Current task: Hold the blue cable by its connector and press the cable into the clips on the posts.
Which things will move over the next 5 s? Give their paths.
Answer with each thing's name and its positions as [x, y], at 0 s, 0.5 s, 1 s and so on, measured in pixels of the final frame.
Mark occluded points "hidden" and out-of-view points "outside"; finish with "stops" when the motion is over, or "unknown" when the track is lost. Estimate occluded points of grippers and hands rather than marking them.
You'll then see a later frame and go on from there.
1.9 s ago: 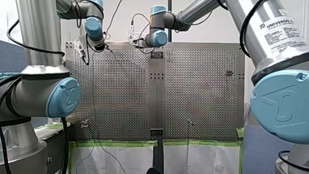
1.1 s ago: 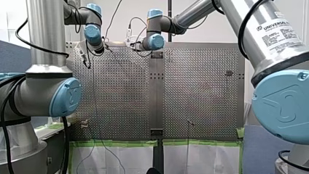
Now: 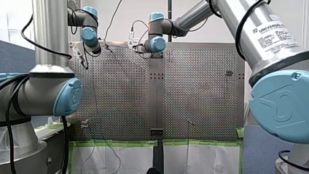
robot's right gripper: [136, 49] [136, 49] [138, 49] [140, 49] [144, 50] [147, 52] stops

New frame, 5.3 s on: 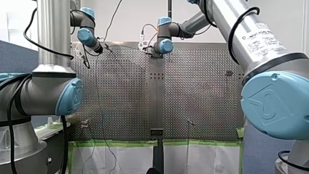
robot's left gripper: [99, 49] [98, 50] [101, 52] [102, 42] [102, 44] [103, 43] [103, 44] [103, 45] [103, 45] [112, 43] [115, 45]

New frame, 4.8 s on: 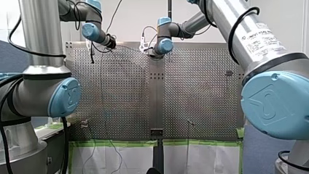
robot's left gripper: [114, 44] [116, 47] [119, 45] [119, 48] [118, 48] [117, 48] [117, 51] [121, 55] [128, 66] [130, 75] [131, 86]
robot's right gripper: [149, 53] [148, 53] [148, 53] [149, 53] [149, 53] [149, 54] [149, 58] [150, 68] [150, 76] [154, 83] [160, 89]

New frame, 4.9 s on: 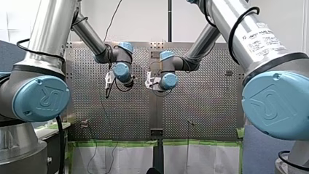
blue cable with connector: [106, 105] [109, 102] [112, 102] [116, 103] [120, 104] [123, 105] [125, 106] [127, 105] [128, 104] [130, 104] [132, 105]
robot's left gripper: [130, 83] [132, 93] [135, 93] [141, 102] [144, 108] [146, 117] [148, 119] [155, 121] [158, 117] [165, 123] [169, 126]
robot's right gripper: [159, 88] [164, 94] [171, 99] [177, 108] [185, 127] [193, 136] [194, 130] [197, 126] [202, 125] [210, 125] [212, 125]

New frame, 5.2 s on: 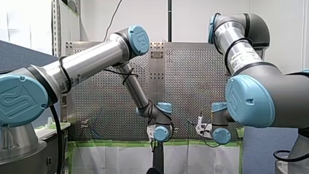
blue cable with connector: [133, 105] [134, 106] [136, 106] [138, 105] [139, 104] stops
robot's left gripper: [171, 126] [172, 127] [176, 134] [178, 130] [181, 126] [182, 131] [182, 129] [181, 131] [182, 129] stops
robot's right gripper: [212, 128] [216, 137] [219, 135] [221, 132] [224, 128] [227, 130] [226, 132] [223, 129] [226, 125] [225, 122] [225, 122]

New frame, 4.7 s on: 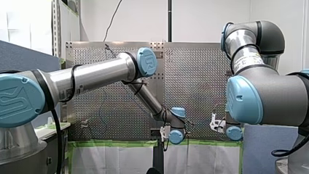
robot's left gripper: [182, 128] [180, 126] [180, 124] [179, 120] [179, 121] [180, 120] [179, 123] [176, 129] [174, 122] stops
robot's right gripper: [225, 122] [226, 123] [226, 126] [226, 124] [225, 125] [225, 128] [224, 129] [226, 128] [226, 127] [232, 125] [236, 125]

